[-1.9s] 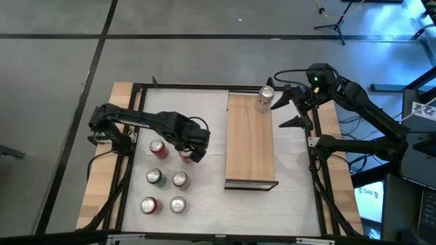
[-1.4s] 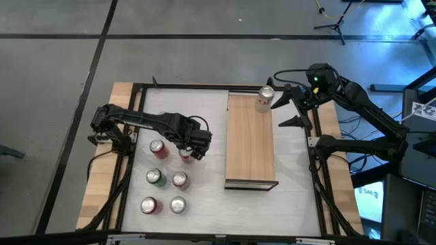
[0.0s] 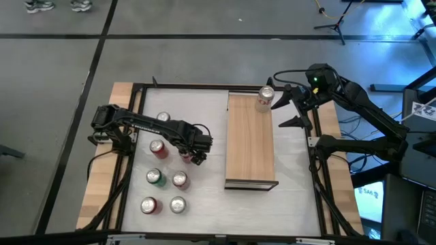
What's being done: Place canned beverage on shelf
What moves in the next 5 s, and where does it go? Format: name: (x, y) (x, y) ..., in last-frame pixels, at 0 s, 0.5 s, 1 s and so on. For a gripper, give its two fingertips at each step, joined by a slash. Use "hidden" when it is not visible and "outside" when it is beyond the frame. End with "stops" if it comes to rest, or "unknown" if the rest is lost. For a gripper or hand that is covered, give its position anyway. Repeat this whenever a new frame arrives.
red cola can: (187, 154) (187, 154) (188, 154) (199, 147) (212, 135) (224, 115) (234, 111) (238, 119) (239, 121) (243, 124) (248, 126)
robot's left gripper: (182, 146)/(195, 157) (180, 147)/(192, 157) (182, 149)/(191, 158) (193, 144)/(200, 154) (202, 126)/(209, 136) (214, 104)/(220, 115) (227, 105)/(232, 117) (230, 112)/(234, 123) (230, 113)/(234, 125) (234, 116)/(237, 129) (240, 118)/(242, 132)
robot's right gripper: (279, 126)/(272, 110) (279, 126)/(272, 110) (279, 126)/(272, 110) (279, 126)/(272, 110) (279, 126)/(272, 110) (279, 125)/(272, 109) (279, 125)/(272, 109) (279, 126)/(272, 109) (270, 127)/(264, 108) (255, 130)/(252, 112) (244, 137)/(242, 119)

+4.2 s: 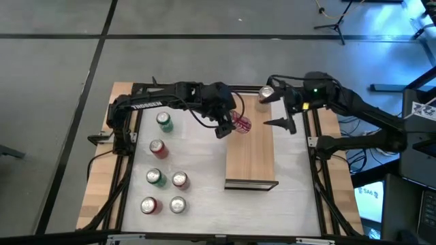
red cola can: (239, 122) (246, 125) (249, 127) (249, 127) (248, 127) (245, 123) (251, 123) (258, 127) (251, 128) (247, 126) (246, 128)
robot's left gripper: (231, 114)/(234, 127) (237, 117)/(240, 130) (240, 118)/(242, 132) (240, 118)/(242, 133) (236, 112)/(239, 129) (212, 102)/(215, 120) (218, 118)/(220, 134) (224, 122)/(226, 137) (236, 120)/(239, 135) (239, 115)/(241, 131) (239, 118)/(241, 133)
robot's right gripper: (264, 123)/(260, 104) (251, 136)/(247, 118) (244, 138)/(242, 120) (245, 138)/(242, 124) (245, 138)/(242, 125) (242, 135)/(240, 121) (249, 136)/(247, 120) (252, 137)/(252, 122) (245, 137)/(247, 122) (240, 134)/(243, 120) (237, 137)/(240, 123)

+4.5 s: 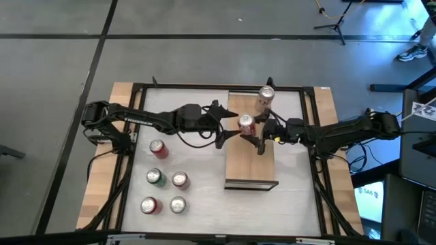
red cola can: (247, 126) (246, 128) (244, 130) (243, 131) (243, 131) (244, 130) (245, 122) (243, 100) (242, 91) (245, 95) (245, 96)
robot's left gripper: (239, 115)/(241, 131) (239, 118)/(241, 133) (242, 121)/(244, 137) (242, 121)/(244, 134) (242, 121)/(244, 134) (242, 121)/(244, 134) (244, 114)/(246, 126) (242, 86)/(245, 99) (243, 80)/(247, 92) (244, 84)/(248, 95) (244, 85)/(248, 96)
robot's right gripper: (240, 134)/(243, 120) (237, 137)/(240, 123) (237, 138)/(239, 124) (237, 138)/(239, 124) (237, 139)/(239, 125) (239, 142)/(240, 123) (256, 137)/(257, 118) (266, 134)/(266, 115) stops

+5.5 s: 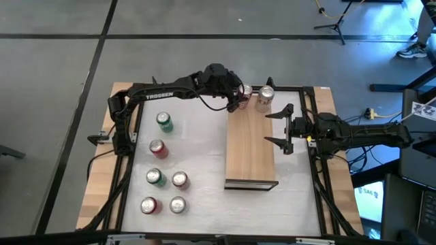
robot's left gripper: (243, 87)/(247, 97) (243, 87)/(247, 100) (243, 87)/(247, 100) (243, 86)/(248, 101) (241, 81)/(247, 97) (223, 80)/(228, 97) (190, 109)/(198, 124) (187, 127)/(196, 143) (184, 154)/(199, 164) (173, 166)/(190, 176) (172, 172)/(188, 182)

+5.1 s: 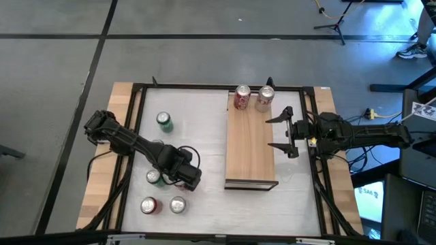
silver and red soda can: (181, 181) (181, 181) (181, 181) (182, 179) (188, 169) (194, 153) (192, 145) stops
robot's left gripper: (173, 173)/(189, 183) (173, 177)/(189, 186) (174, 175)/(189, 183) (178, 176)/(189, 182) (185, 166)/(194, 173) (193, 146)/(197, 158) (192, 136)/(190, 148) (191, 138)/(186, 149) (189, 138)/(184, 150) (191, 138)/(186, 149) (195, 136)/(189, 150)

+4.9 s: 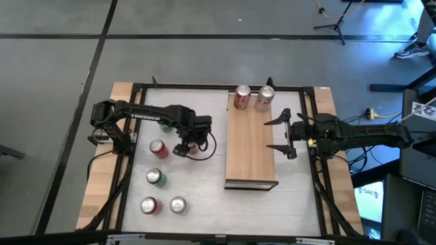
robot's left gripper: (194, 137)/(188, 149) (195, 135)/(190, 150) (198, 132)/(200, 148) (196, 135)/(206, 147) (186, 145)/(199, 155) (179, 135)/(196, 139) (183, 133)/(201, 133) (184, 141)/(201, 139) stops

